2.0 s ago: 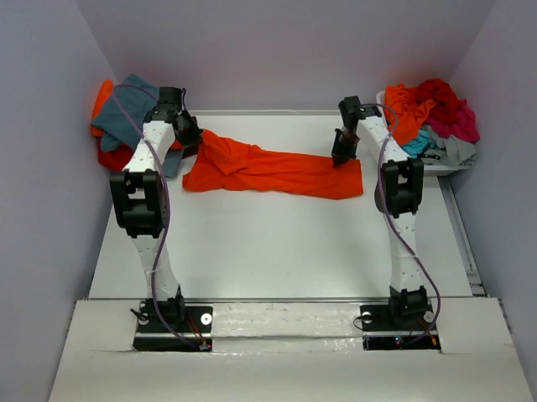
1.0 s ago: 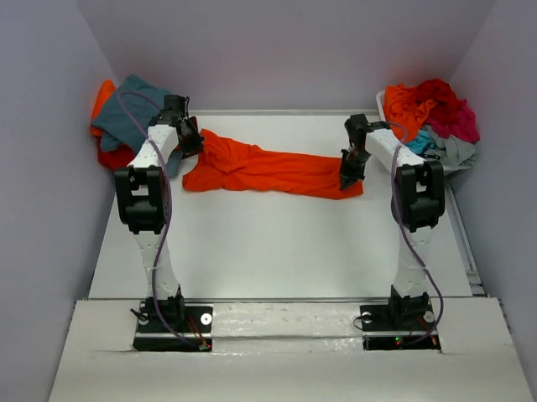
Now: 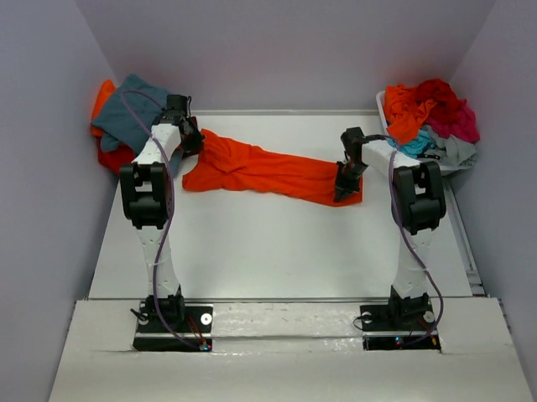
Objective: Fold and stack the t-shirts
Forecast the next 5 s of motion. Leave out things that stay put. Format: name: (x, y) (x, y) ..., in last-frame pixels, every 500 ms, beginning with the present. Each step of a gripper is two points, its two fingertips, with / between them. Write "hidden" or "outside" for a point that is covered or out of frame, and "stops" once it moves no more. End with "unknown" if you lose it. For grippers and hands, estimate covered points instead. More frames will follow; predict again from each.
robot's left gripper: (201, 147)/(201, 147) (197, 153)/(205, 148) (197, 164)/(213, 155) (221, 167)/(238, 161) (223, 174)/(238, 168) (226, 171)/(238, 166) (233, 165)/(235, 164) (235, 159)/(237, 158) (233, 157)/(239, 155) (228, 161)/(245, 155) (222, 159)/(241, 152)

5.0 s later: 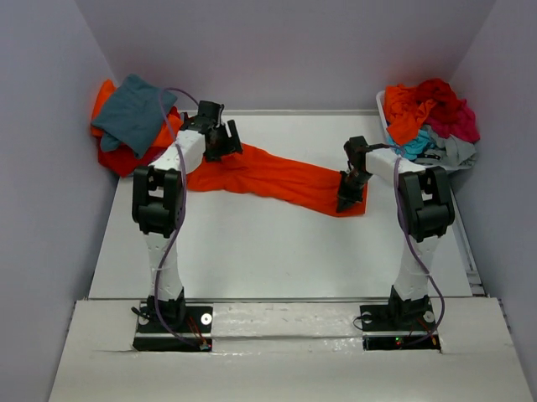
robot's left gripper: (222, 159)/(241, 152) (217, 164)/(238, 157) (220, 173)/(240, 166) (225, 175)/(244, 168) (227, 164)/(246, 157) (234, 159)/(252, 153) (241, 157)/(259, 152) (248, 153)/(266, 150) (258, 154)/(274, 151) (240, 137)/(260, 134) (216, 151)/(238, 145)
robot's right gripper: (338, 211)/(338, 211) (338, 211)/(338, 211) (338, 211)/(338, 211) (337, 212)/(337, 212) (337, 212)/(337, 212) (337, 212)/(337, 212) (337, 212)/(337, 212) (337, 212)/(337, 212) (337, 212)/(337, 212) (339, 210)/(339, 210) (341, 191)/(341, 191)

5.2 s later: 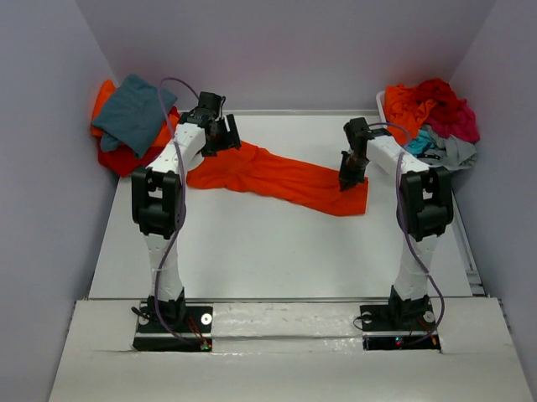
orange t-shirt: (270, 177) (270, 177) (270, 177) (271, 177) (274, 181) (278, 186) (288, 190) (295, 192) (298, 197) stops
robot's left gripper: (217, 154)/(238, 148) (214, 160)/(234, 153) (212, 166)/(232, 158) (214, 168)/(233, 160) (214, 166)/(233, 158) (216, 163)/(235, 155) (235, 160)/(254, 155) (244, 159)/(264, 155) (245, 167)/(265, 163) (246, 168)/(268, 165) (246, 177)/(267, 174)
robot's right gripper: (343, 190)/(343, 190) (349, 184)/(349, 184) (353, 187)/(353, 187) (355, 199)/(355, 199) (355, 207)/(355, 207) (354, 229)/(354, 229) (339, 246)/(339, 246) (333, 242)/(334, 242) (344, 227)/(350, 227) (355, 226)/(364, 227) (360, 237)/(369, 238)

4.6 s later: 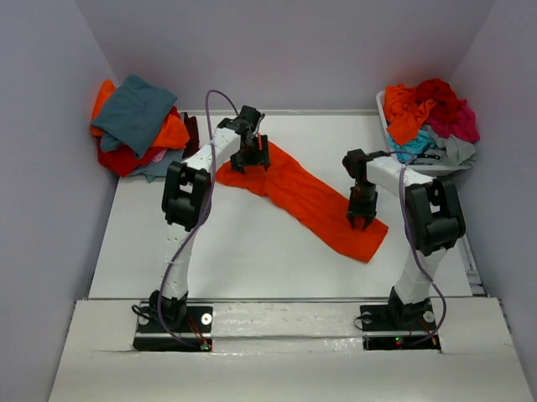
orange t-shirt: (299, 199) (302, 199) (302, 202) (295, 200) (290, 198) (289, 197) (289, 197) (290, 198) (290, 198) (290, 201) (283, 200)
robot's left gripper: (245, 173)/(266, 170) (247, 176)/(268, 173) (249, 167)/(269, 163) (250, 160)/(269, 155) (249, 151)/(267, 145) (249, 152)/(268, 147) (252, 146)/(273, 143) (256, 163)/(277, 160) (258, 171)/(279, 169) (255, 170)/(276, 169) (252, 167)/(273, 167)
robot's right gripper: (356, 227)/(365, 229) (360, 238)/(369, 239) (347, 253)/(356, 254) (318, 256)/(327, 254) (299, 260)/(308, 258) (296, 249)/(305, 247) (313, 233)/(322, 233) (321, 246)/(330, 245) (322, 248)/(330, 247) (317, 253)/(326, 252) (302, 252)/(310, 250)

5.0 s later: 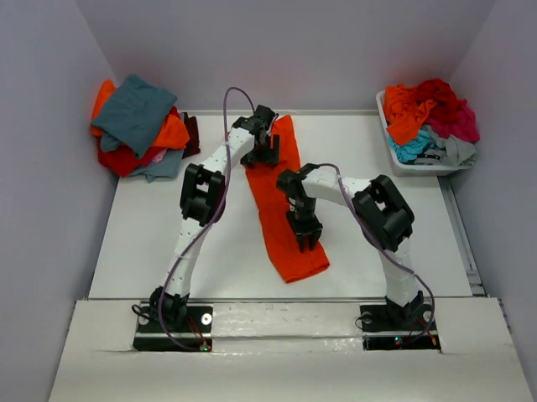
robot's left gripper: (252, 167)/(273, 167) (252, 166)/(273, 166) (250, 164)/(272, 165) (245, 143)/(269, 142) (249, 187)/(273, 190) (248, 224)/(273, 228) (246, 248)/(270, 250) (252, 266)/(274, 267) (264, 264)/(284, 264) (266, 264)/(286, 264) (269, 266)/(288, 265)
robot's right gripper: (302, 252)/(310, 250) (293, 251)/(301, 249) (294, 238)/(302, 236) (302, 198)/(311, 199) (306, 166)/(314, 168) (309, 188)/(317, 190) (320, 209)/(328, 211) (321, 247)/(329, 251) (318, 254)/(325, 258) (317, 257)/(324, 261) (315, 264)/(323, 267)

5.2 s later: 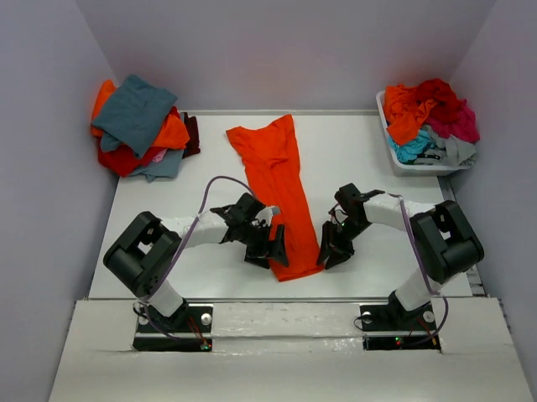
orange t-shirt: (279, 196) (279, 196) (279, 196) (279, 196) (279, 196) (279, 196) (279, 196) (279, 196) (279, 196) (275, 193) (270, 179)
robot's left gripper: (269, 266)/(288, 265) (270, 267)/(289, 265) (264, 263)/(284, 261) (254, 255)/(277, 254) (262, 248)/(284, 246) (268, 246)/(288, 243) (237, 236)/(262, 236) (258, 198)/(282, 197) (268, 205)/(291, 203) (259, 195)/(280, 190) (257, 178)/(278, 173)
robot's right gripper: (316, 264)/(324, 268) (314, 259)/(321, 263) (314, 259)/(321, 262) (309, 261)/(315, 264) (307, 257)/(313, 260) (306, 254)/(313, 257) (299, 226)/(306, 228) (287, 194)/(293, 196) (291, 200)/(297, 202) (287, 201)/(293, 203) (292, 180)/(298, 183)

